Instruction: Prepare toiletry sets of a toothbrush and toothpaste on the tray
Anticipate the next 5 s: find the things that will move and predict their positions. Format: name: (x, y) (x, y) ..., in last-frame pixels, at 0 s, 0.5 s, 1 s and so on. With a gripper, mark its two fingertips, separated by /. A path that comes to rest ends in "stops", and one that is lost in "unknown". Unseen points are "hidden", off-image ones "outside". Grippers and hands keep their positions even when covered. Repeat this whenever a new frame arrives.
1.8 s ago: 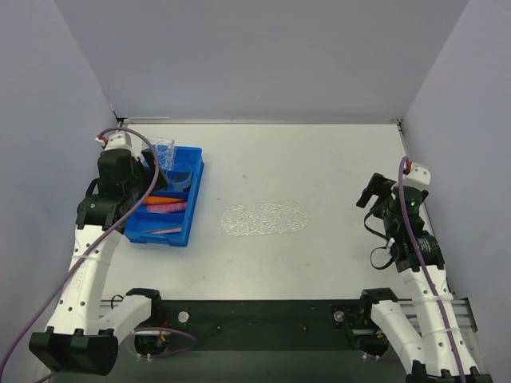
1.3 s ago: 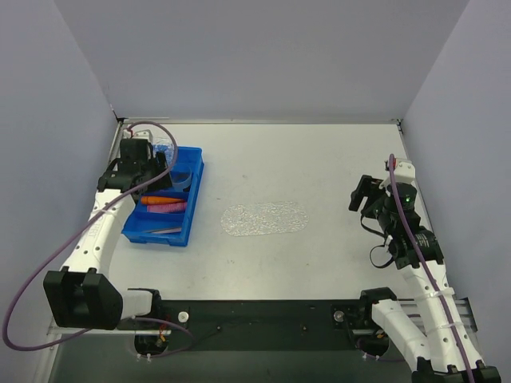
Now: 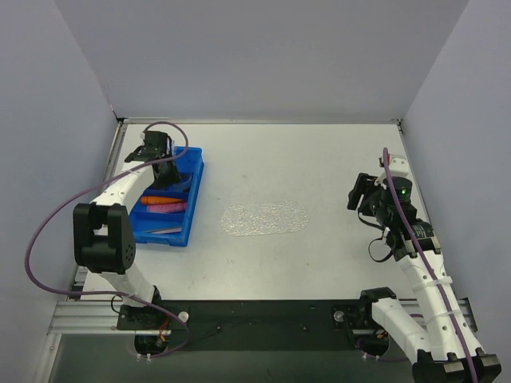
clear cup with brown base: (182, 181) (180, 182) (177, 183) (175, 184) (227, 201) (254, 208) (262, 208) (267, 208) (271, 208) (275, 210) (282, 209)
robot's left gripper: (167, 186)/(176, 183) (171, 182)/(171, 182) (164, 181)/(165, 181) (161, 184)/(162, 184) (219, 190)/(220, 190) (248, 196)/(249, 197) (259, 202)/(259, 203) (262, 198)/(263, 199) (265, 196)/(266, 196) (269, 187)/(277, 191) (262, 190)/(276, 190)
robot's right gripper: (351, 194)/(371, 197) (350, 194)/(371, 196) (349, 194)/(370, 196) (344, 186)/(369, 188) (312, 179)/(334, 174) (272, 201)/(286, 195) (271, 197)/(284, 192) (271, 197)/(277, 195) (277, 193)/(280, 192) (284, 202)/(287, 201) (291, 197)/(294, 196)

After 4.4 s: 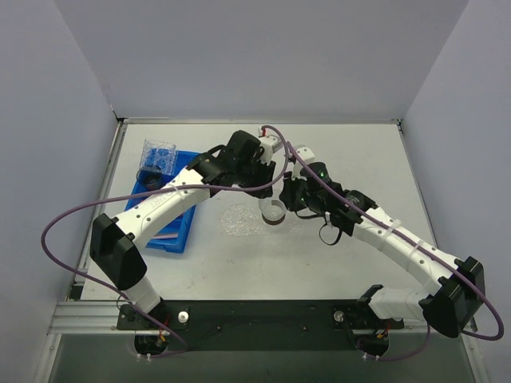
clear cup with brown base: (272, 209) (281, 211) (284, 200) (282, 200) (281, 208) (282, 213) (283, 214) (287, 215) (292, 217) (293, 211) (295, 209)
robot's left gripper: (267, 192)/(272, 194) (264, 188)/(277, 190) (262, 199)/(276, 197) (272, 204)/(272, 204) (268, 208)/(268, 208) (271, 213)/(271, 213) (272, 214)/(272, 214) (273, 212)/(273, 212) (268, 204)/(279, 206) (239, 194)/(255, 194) (219, 196)/(235, 194)
robot's right gripper: (280, 196)/(283, 195) (289, 201)/(293, 200) (294, 192)/(297, 192) (291, 193)/(294, 193) (286, 194)/(301, 191) (285, 208)/(298, 205) (290, 207)/(298, 205) (292, 207)/(295, 206) (300, 212)/(303, 212) (304, 207)/(307, 207) (306, 205)/(309, 205)

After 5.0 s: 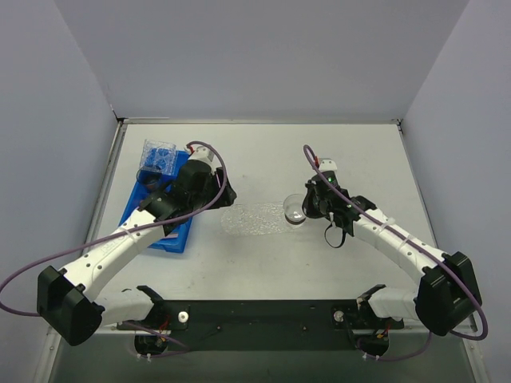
robot's left gripper: (219, 196)/(235, 194) (218, 196)/(234, 194) (218, 195)/(235, 193) (218, 196)/(235, 193) (218, 196)/(234, 193) (156, 157)/(176, 151) (143, 152)/(158, 153) (149, 155)/(160, 157) (152, 161)/(162, 163) (154, 162)/(159, 163) (155, 163)/(157, 163)
robot's right gripper: (306, 205)/(309, 205) (307, 205)/(310, 205) (307, 204)/(310, 204) (304, 204)/(313, 203) (298, 203)/(318, 201) (305, 191)/(326, 190) (313, 189)/(334, 189) stops

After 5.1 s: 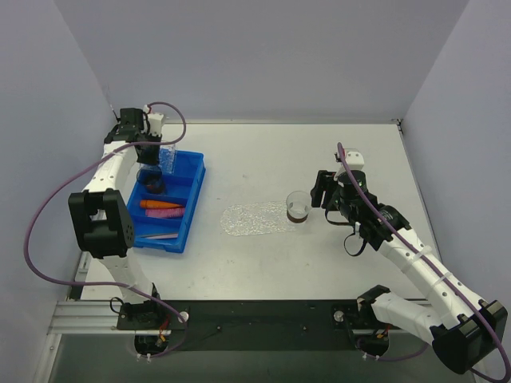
clear textured toothbrush holder: (159, 157) (156, 148) (188, 144) (227, 148) (251, 211) (257, 217) (259, 216) (258, 214) (257, 201) (255, 177) (255, 173)
robot's left gripper: (155, 162)/(157, 162) (151, 153)/(153, 154) (170, 137)/(171, 137) (218, 152)/(220, 153) (241, 210)/(242, 211) (245, 220)/(246, 222) (247, 217)/(248, 219) (247, 217)/(248, 218) (242, 204)/(254, 213) (223, 203)/(237, 199) (230, 197)/(241, 190)
robot's right gripper: (312, 191)/(331, 191) (312, 191)/(331, 191) (314, 184)/(335, 184) (306, 175)/(331, 174) (280, 188)/(297, 183) (265, 205)/(276, 202) (259, 206)/(266, 205) (259, 206)/(261, 206) (265, 200)/(266, 200) (260, 179)/(262, 179) (261, 176)/(263, 177)

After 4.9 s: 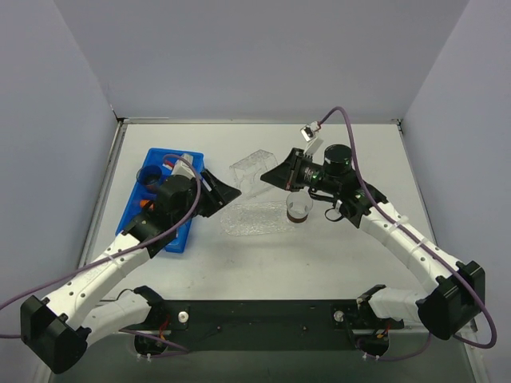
clear textured toothbrush holder: (255, 173) (255, 171) (256, 174) (255, 183) (252, 187) (249, 189) (250, 190) (252, 190) (257, 191) (259, 196) (260, 201)
robot's left gripper: (229, 199)/(240, 191) (242, 186)/(246, 181) (246, 179)/(246, 178) (249, 183)/(249, 183) (247, 189)/(247, 189) (246, 191)/(246, 191) (246, 192)/(246, 192) (246, 192)/(247, 192) (239, 196)/(249, 191) (202, 198)/(220, 194) (198, 197)/(219, 199)
robot's right gripper: (261, 177)/(263, 177) (263, 175)/(264, 175) (268, 170)/(269, 170) (268, 176)/(274, 179) (265, 183)/(275, 182) (256, 194)/(265, 193) (253, 195)/(261, 195) (250, 195)/(255, 195) (255, 196)/(260, 196) (253, 201)/(258, 201) (255, 206)/(260, 206)

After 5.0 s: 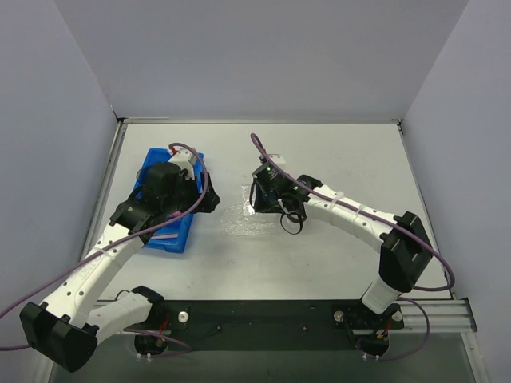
clear textured toothbrush holder: (260, 202) (265, 208) (268, 213) stops
robot's right gripper: (255, 207)/(260, 207) (259, 211)/(264, 211) (262, 216)/(267, 216) (262, 216)/(266, 216) (262, 216)/(267, 217) (262, 216)/(269, 217) (257, 215)/(273, 216) (258, 215)/(272, 216) (258, 216)/(273, 216) (258, 212)/(275, 212) (260, 198)/(279, 199)

